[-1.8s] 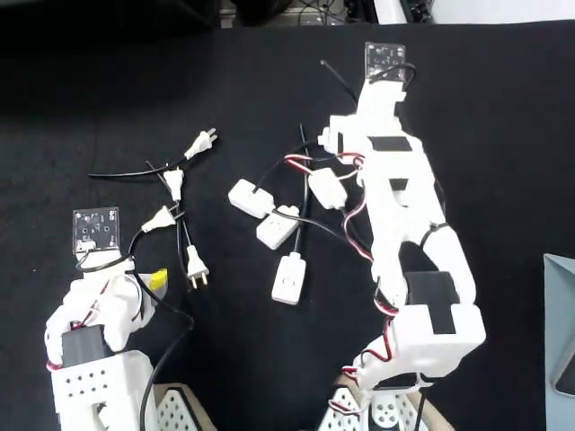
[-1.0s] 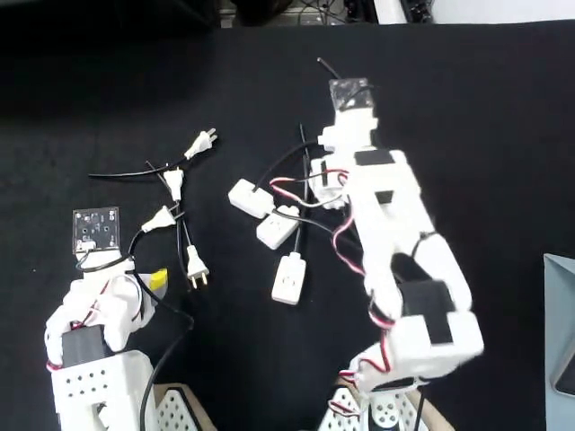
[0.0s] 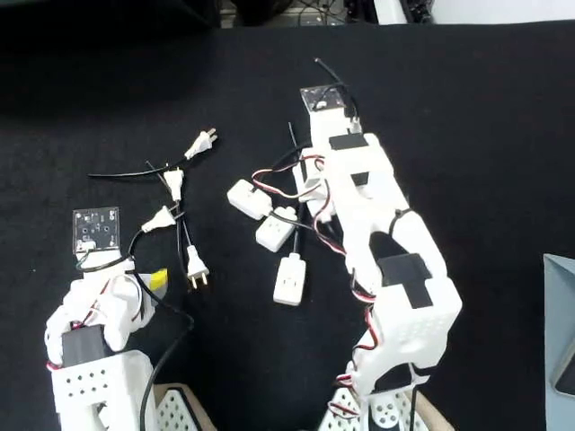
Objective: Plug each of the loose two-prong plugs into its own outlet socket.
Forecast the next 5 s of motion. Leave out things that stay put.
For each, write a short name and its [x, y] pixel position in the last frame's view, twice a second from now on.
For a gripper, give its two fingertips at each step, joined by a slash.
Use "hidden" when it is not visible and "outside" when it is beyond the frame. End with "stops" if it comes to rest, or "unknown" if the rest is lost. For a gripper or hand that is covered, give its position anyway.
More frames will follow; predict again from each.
white socket with black cord: [322, 200] [307, 216] [309, 213] [318, 202] [328, 191] [314, 182] [265, 176] [232, 237] hidden hidden hidden
right gripper: [312, 199]/[341, 191] [299, 215]/[319, 208] [301, 213]/[320, 207] [311, 201]/[330, 195] [320, 189]/[340, 184] [307, 182]/[327, 178] [261, 181]/[281, 179] [227, 238]/[246, 235] [214, 248]/[248, 241] [196, 253]/[225, 241] [187, 259]/[215, 245]
left gripper: [126, 274]/[165, 270] [126, 274]/[165, 270] [126, 274]/[165, 270] [126, 274]/[166, 271] [126, 275]/[166, 271] [126, 275]/[166, 271] [126, 275]/[166, 271] [126, 275]/[165, 271] [94, 274]/[131, 263] [75, 277]/[109, 260] [75, 277]/[109, 260]

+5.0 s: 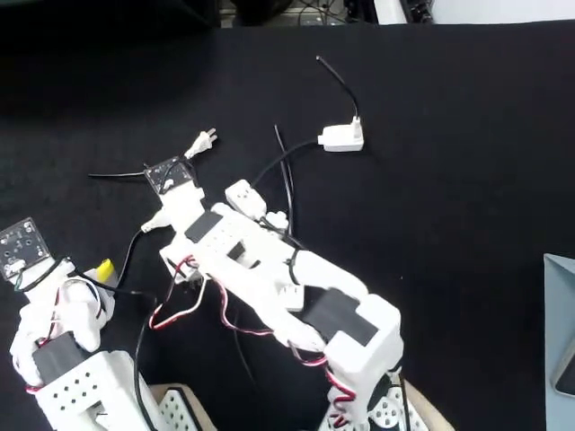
white two-prong plug with black cord: [196, 267] [200, 267] [209, 266] [216, 286] hidden hidden hidden hidden hidden hidden hidden
white two-prong plug with black cord: hidden hidden [176, 190] [180, 192] [180, 192] [180, 192] [180, 192] [182, 194] [186, 196] [190, 199] [193, 202]
right gripper: [187, 259]/[215, 245] [192, 250]/[215, 237] [219, 236]/[242, 225] [296, 230]/[322, 221] [264, 250]/[289, 237] [232, 270]/[256, 254] [211, 285]/[230, 268] [221, 278]/[232, 268] [223, 269]/[234, 260] [225, 263]/[236, 254] [228, 260]/[238, 251]
left gripper: [75, 277]/[109, 260] [77, 276]/[110, 260] [82, 273]/[117, 258] [82, 273]/[117, 257] [81, 272]/[116, 256] [80, 271]/[115, 255] [80, 270]/[115, 254] [80, 270]/[115, 254] [82, 269]/[117, 254] [101, 257]/[142, 248] [132, 239]/[181, 239]

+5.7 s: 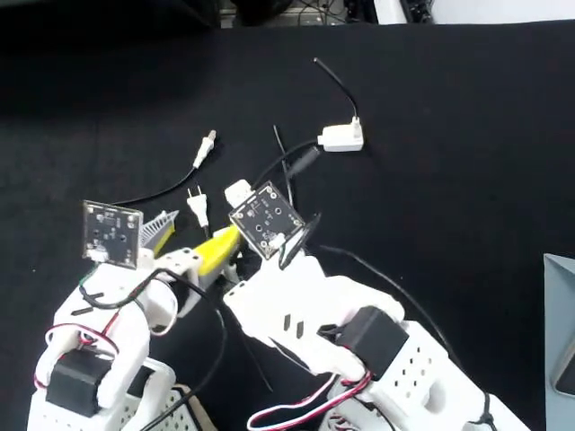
white socket with black cord: [230, 252] [230, 252] [230, 252] [230, 252] [226, 254] [199, 254] [196, 255] [194, 253] [199, 255] [209, 268] [215, 275]
white two-prong plug with black cord: [235, 260] [256, 244] [277, 228] [285, 224] [285, 224] [290, 222] stops
right gripper: [232, 257]/[242, 248] [252, 243]/[262, 236] [271, 230]/[283, 224] [279, 226]/[291, 221] [279, 226]/[291, 221] [285, 224]/[296, 218] stops
left gripper: [176, 213]/[237, 227] [176, 220]/[231, 232] [175, 227]/[224, 236] [199, 235]/[243, 243] [217, 237]/[243, 237] [199, 236]/[218, 248] [196, 225]/[217, 237] [186, 222]/[206, 234] [178, 234]/[197, 250] [187, 256]/[215, 280] [194, 270]/[227, 301]

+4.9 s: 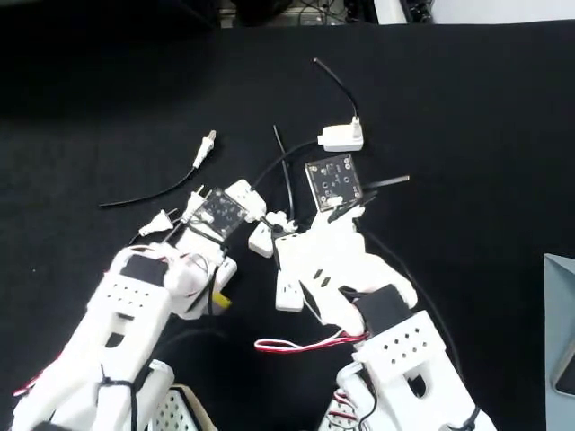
white socket with black cord: [217, 277] [207, 266] [199, 256] [199, 254] [198, 252] [198, 252] [198, 252] [198, 253] [198, 254] [203, 246] [230, 178]
white two-prong plug with black cord: [290, 224] [290, 224] [286, 224] [263, 227] [240, 230] [224, 233] [214, 237] [205, 241] hidden hidden [261, 128]
right gripper: [285, 225]/[296, 220] [285, 225]/[296, 220] [280, 226]/[292, 220] [257, 230]/[268, 223] [234, 233]/[244, 225] [218, 237]/[228, 229] [208, 242]/[217, 233] [200, 247]/[209, 238] [200, 250]/[209, 241] [204, 240]/[214, 231] [235, 175]/[245, 166]
left gripper: [194, 273]/[229, 304] [194, 261]/[220, 287] [187, 251]/[208, 272] [158, 251]/[186, 264] [129, 252]/[163, 256] [112, 253]/[149, 251] [105, 253]/[141, 249] [99, 253]/[134, 247] stops

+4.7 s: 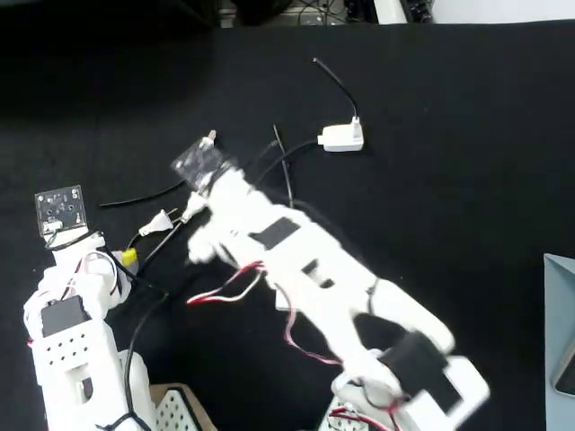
white socket with black cord: [206, 240] [246, 137] [285, 102] [321, 125] [335, 135] stops
white socket with black cord: [341, 138] [341, 138] hidden [354, 163] [363, 164] [368, 165] stops
white two-prong plug with black cord: hidden [261, 128] [298, 93] hidden hidden [351, 125] stops
white two-prong plug with black cord: [357, 128] [357, 128] hidden hidden hidden [391, 175] stops
right gripper: [207, 233]/[217, 224] [253, 136]/[264, 127] [298, 103]/[311, 99] [330, 124]/[343, 121] [340, 132]/[361, 129] [282, 142]/[309, 136] [228, 149]/[256, 143] [202, 149]/[228, 145] [198, 149]/[211, 147] [202, 149]/[215, 145] [207, 155]/[221, 146]

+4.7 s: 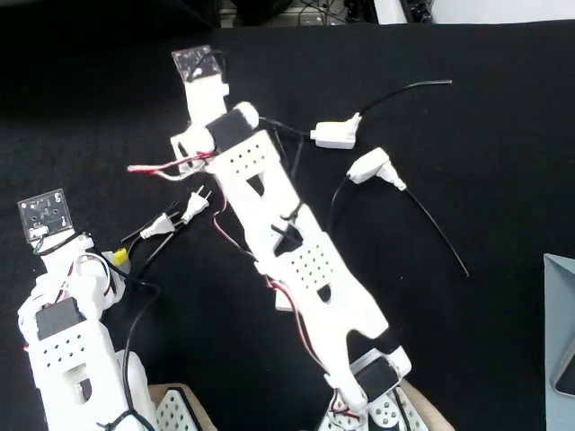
white two-prong plug with black cord: hidden hidden hidden [221, 157] hidden hidden hidden hidden hidden [330, 223] [339, 249]
right gripper: [203, 149]/[217, 145] [210, 158]/[224, 147] [217, 168]/[232, 149] [220, 174]/[232, 150] [218, 174]/[220, 148] [217, 171]/[214, 150] [215, 164]/[214, 153] [223, 151]/[226, 140] [269, 154]/[276, 145] [311, 208]/[319, 199] [330, 247]/[339, 239]

